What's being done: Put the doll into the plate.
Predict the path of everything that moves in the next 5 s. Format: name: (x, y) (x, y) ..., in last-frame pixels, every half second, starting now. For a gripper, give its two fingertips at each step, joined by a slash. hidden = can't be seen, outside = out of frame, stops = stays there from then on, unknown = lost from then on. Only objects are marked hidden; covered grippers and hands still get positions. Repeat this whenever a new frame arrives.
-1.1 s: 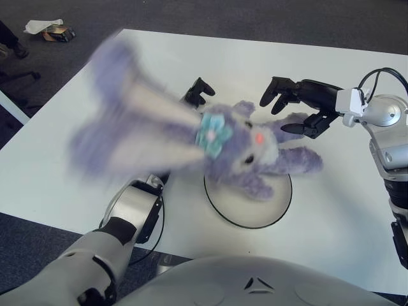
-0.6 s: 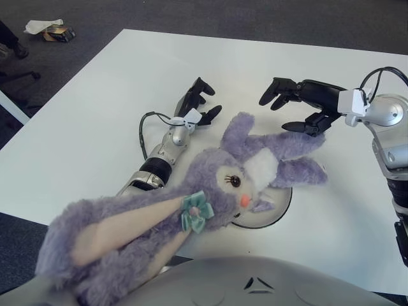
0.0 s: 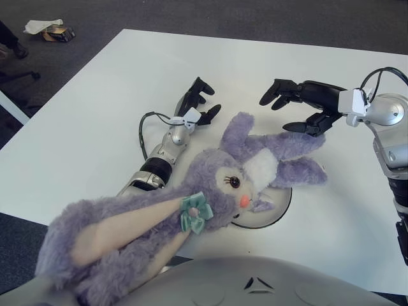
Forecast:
purple plush rabbit doll: (189, 205) (189, 205) (189, 205) (183, 205) (183, 205) (180, 205) (182, 205) stops
left gripper: (220, 105)/(214, 94) (220, 106)/(214, 94) (218, 105)/(212, 93) (210, 99)/(205, 90) (207, 98)/(203, 89) (198, 93)/(196, 85) (192, 92)/(190, 84) (185, 91)/(184, 83) (178, 91)/(177, 83) (175, 92)/(176, 87) (177, 96)/(179, 89)
right gripper: (282, 127)/(260, 105) (287, 120)/(267, 99) (299, 96)/(288, 76) (308, 87)/(304, 66) (319, 81)/(320, 60) (315, 92)/(320, 74) (311, 96)/(315, 84) (307, 100)/(310, 95) (301, 101)/(303, 97) (304, 99)/(305, 96) (302, 101)/(303, 100)

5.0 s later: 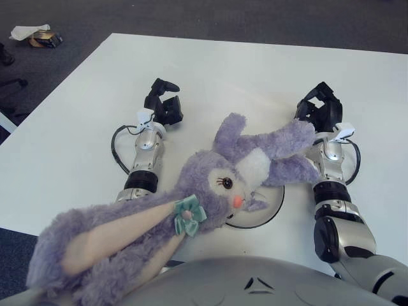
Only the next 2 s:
left gripper: (177, 96)/(179, 89) (177, 100)/(179, 92) (177, 102)/(179, 95) (177, 105)/(180, 98) (177, 107)/(180, 100)
right gripper: (302, 101)/(303, 100) (307, 110)/(310, 106) (302, 113)/(305, 111) (302, 116)/(304, 113) (302, 117)/(303, 115)

